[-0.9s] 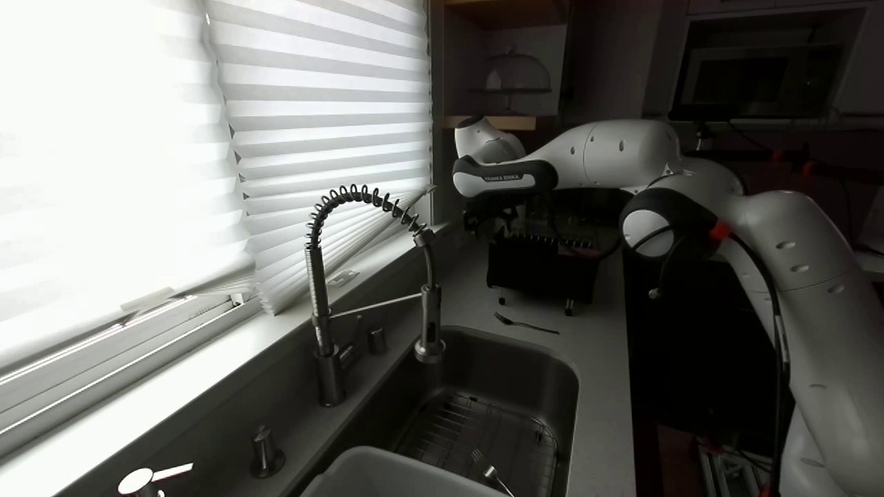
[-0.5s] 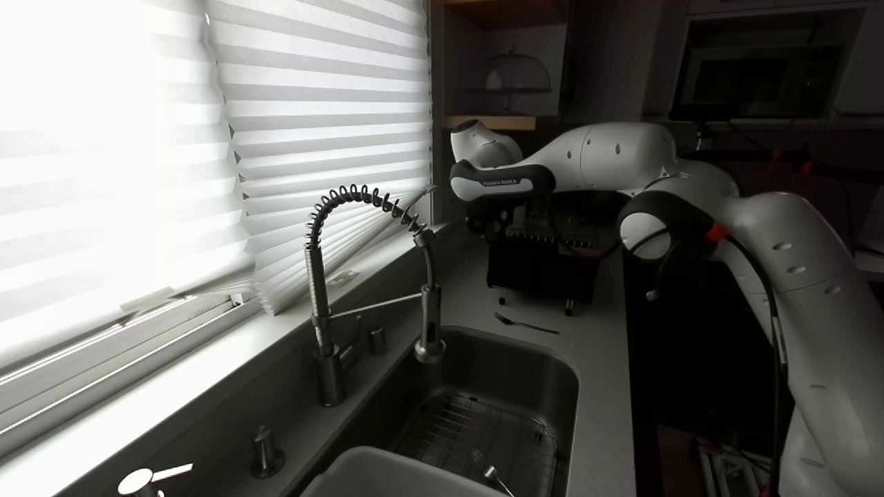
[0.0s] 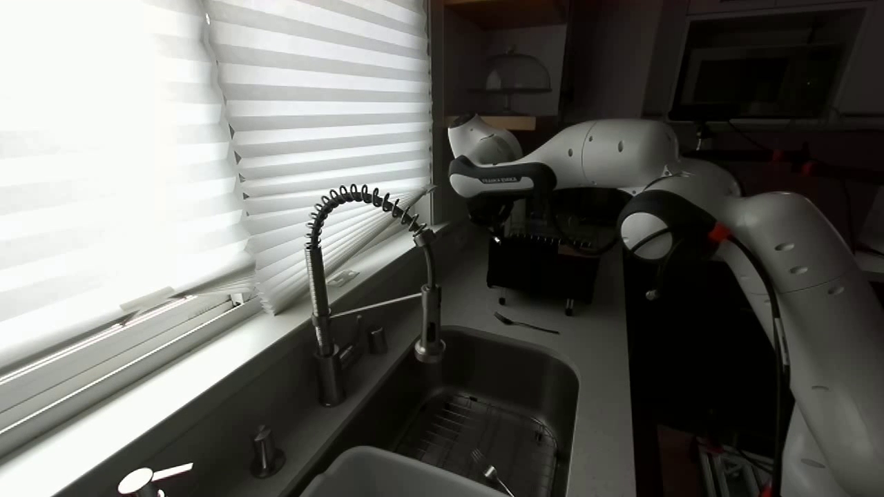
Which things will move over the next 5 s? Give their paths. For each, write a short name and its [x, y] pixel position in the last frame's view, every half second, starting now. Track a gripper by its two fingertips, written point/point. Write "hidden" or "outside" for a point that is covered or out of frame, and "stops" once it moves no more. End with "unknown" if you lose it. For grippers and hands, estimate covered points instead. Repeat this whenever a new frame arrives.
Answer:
metal fork: hidden hidden hidden hidden hidden hidden hidden [508, 233] [504, 212] [497, 214] [508, 259]
gripper: [500, 232]/[497, 233] [503, 226]/[503, 227] [509, 221]/[498, 226] [514, 216]/[489, 227] [510, 229]/[486, 237] [497, 238]/[489, 240] [490, 232]/[489, 232] [490, 219]/[489, 220] [482, 186]/[481, 186] [474, 200]/[473, 200] [490, 256]/[489, 257]

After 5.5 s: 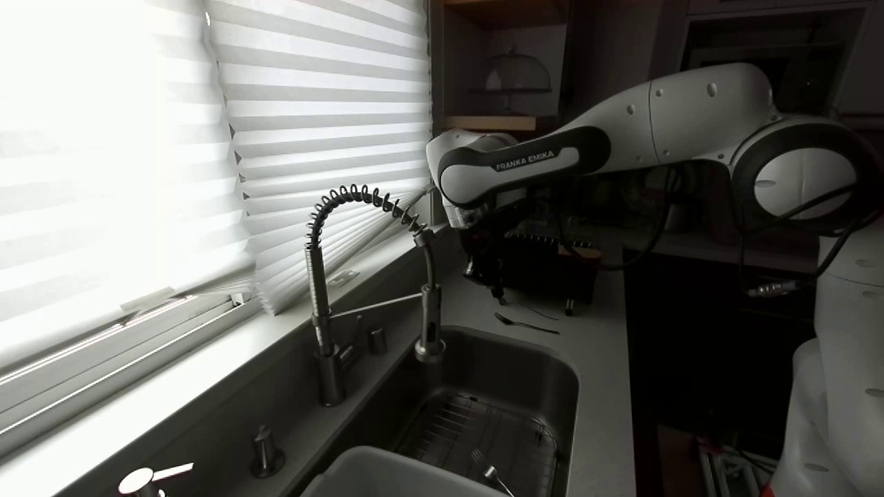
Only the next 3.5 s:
metal fork: [519, 306] [522, 315] [503, 356] [487, 379] [484, 394] [486, 421] stops
gripper: [500, 295]/[499, 295] [496, 301]/[495, 302] [482, 347]/[481, 347] [466, 367]/[465, 367] [465, 376]/[465, 377] [464, 366]/[458, 375] [459, 332]/[448, 346] [464, 288]/[455, 302]

